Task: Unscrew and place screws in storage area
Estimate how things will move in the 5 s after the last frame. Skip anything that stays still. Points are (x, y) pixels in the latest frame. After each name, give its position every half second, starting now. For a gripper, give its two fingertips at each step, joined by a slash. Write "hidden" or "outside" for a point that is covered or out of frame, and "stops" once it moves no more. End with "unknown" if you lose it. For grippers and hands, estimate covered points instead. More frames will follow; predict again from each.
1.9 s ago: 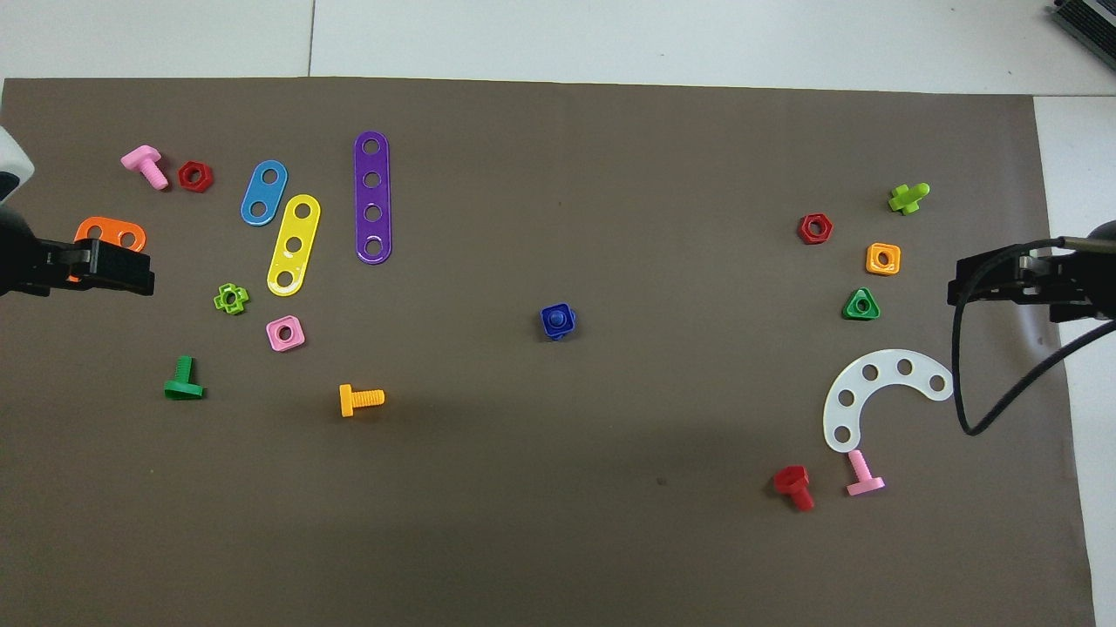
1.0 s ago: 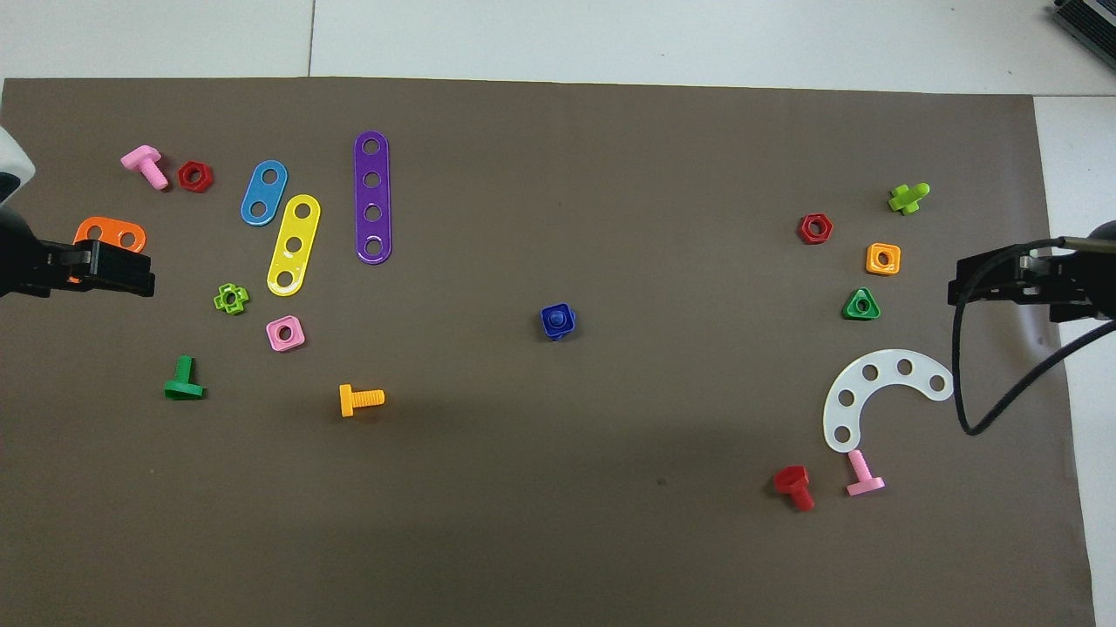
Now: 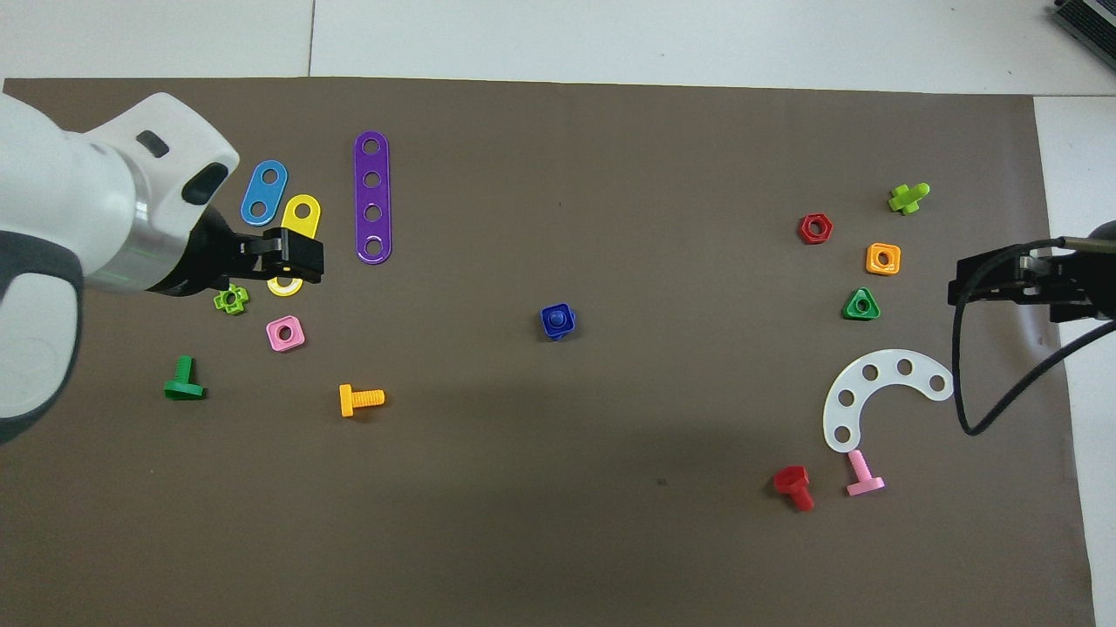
robot's left gripper: (351, 260)/(269, 271) (471, 250)/(402, 264) (538, 273)/(475, 282) (568, 291)/(513, 296) (576, 290)/(525, 295) (578, 300)/(528, 304) (578, 312)/(532, 315) (576, 314)/(533, 316) (574, 314)/(533, 318) stops

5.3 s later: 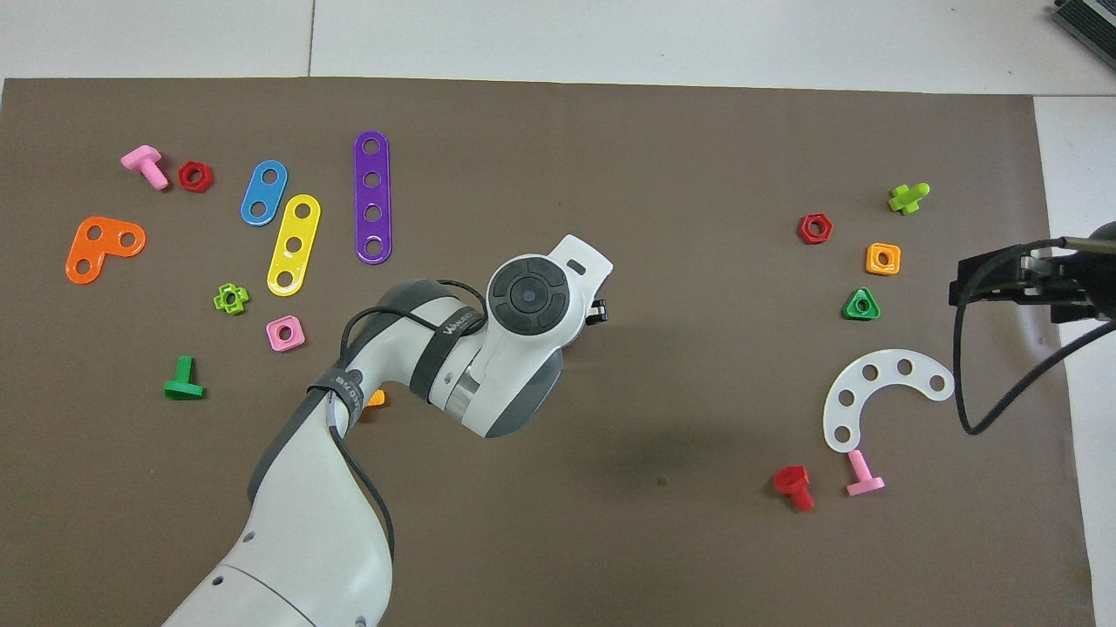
blue square nut: hidden hidden hidden hidden (512, 272) (440, 267) (384, 288) (366, 315) stops
robot's left gripper: (573, 316)/(542, 321) (572, 316)/(542, 321) (571, 309)/(541, 314) (571, 310)/(540, 316) (530, 268)/(498, 276) (447, 244)/(414, 248) (397, 289)/(366, 288) (384, 314)/(354, 310) (384, 304)/(324, 296) (294, 278)/(227, 278) (182, 304)/(100, 305)
robot's right gripper: (1055, 311)/(956, 296) (1054, 311)/(956, 296) (1054, 311)/(956, 296) (1054, 311)/(956, 296) (1055, 310)/(956, 295) (958, 271)/(868, 259) (693, 265)/(624, 252) (613, 298)/(551, 290) (591, 308)/(550, 305) (587, 312)/(553, 309) (581, 316)/(549, 314)

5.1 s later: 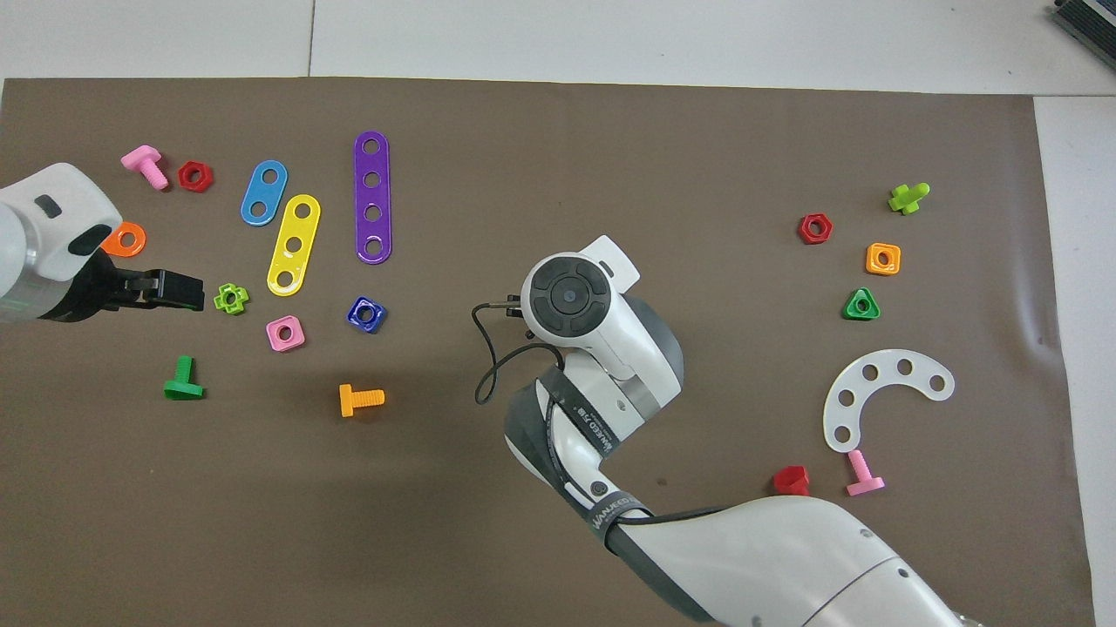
blue triangular-head screw: hidden hidden hidden hidden hidden (734, 241) (800, 272) (801, 284) (802, 296) stops
robot's left gripper: (174, 309)/(90, 311) (138, 317)/(44, 320) (144, 318)/(49, 319) (141, 301)/(46, 302) (138, 275)/(37, 274) (140, 273)/(39, 272) (148, 289)/(50, 288) (156, 302)/(59, 301) (161, 321)/(65, 320) (154, 299)/(56, 298) (151, 295)/(52, 293)
robot's right gripper: (580, 316)/(549, 314) (578, 316)/(550, 314) (578, 314)/(550, 312) (570, 313)/(558, 312) (600, 284)/(587, 282) (772, 226)/(758, 226) (816, 265)/(804, 265) (830, 282)/(808, 281) (937, 233)/(864, 227) (1098, 276)/(999, 264) outside/(1022, 289)

